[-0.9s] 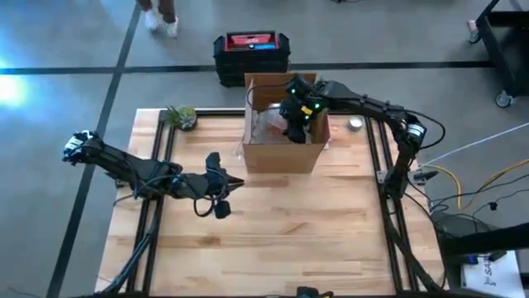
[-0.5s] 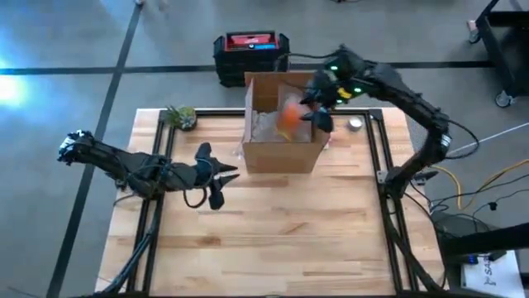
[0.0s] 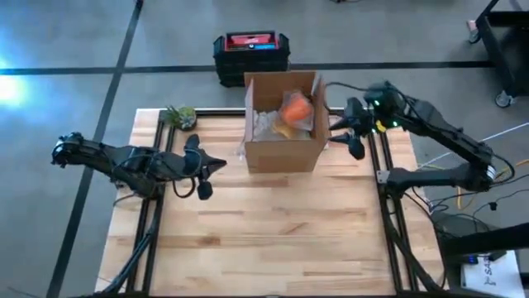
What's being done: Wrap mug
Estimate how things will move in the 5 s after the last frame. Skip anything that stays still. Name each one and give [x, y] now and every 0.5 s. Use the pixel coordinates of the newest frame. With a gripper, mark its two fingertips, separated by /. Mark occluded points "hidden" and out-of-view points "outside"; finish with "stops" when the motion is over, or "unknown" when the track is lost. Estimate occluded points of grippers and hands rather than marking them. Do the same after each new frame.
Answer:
open cardboard box: [283, 123] [277, 126] [270, 126] [264, 126] stops
bubble-wrapped orange mug: [293, 114] [288, 121] [284, 121] [279, 122] stops
left gripper: [226, 161]/[226, 164] [222, 166]/[222, 169] [220, 170]/[220, 173] [218, 174]/[218, 176] [218, 171]/[218, 174] [217, 169]/[217, 171] [213, 172]/[213, 174] [209, 175]/[209, 177] [210, 175]/[210, 178] [213, 178]/[213, 181] [215, 181]/[215, 183]
right gripper: [329, 128]/[328, 139] [332, 153]/[332, 156] [329, 157]/[329, 160] [326, 161]/[326, 164] stops

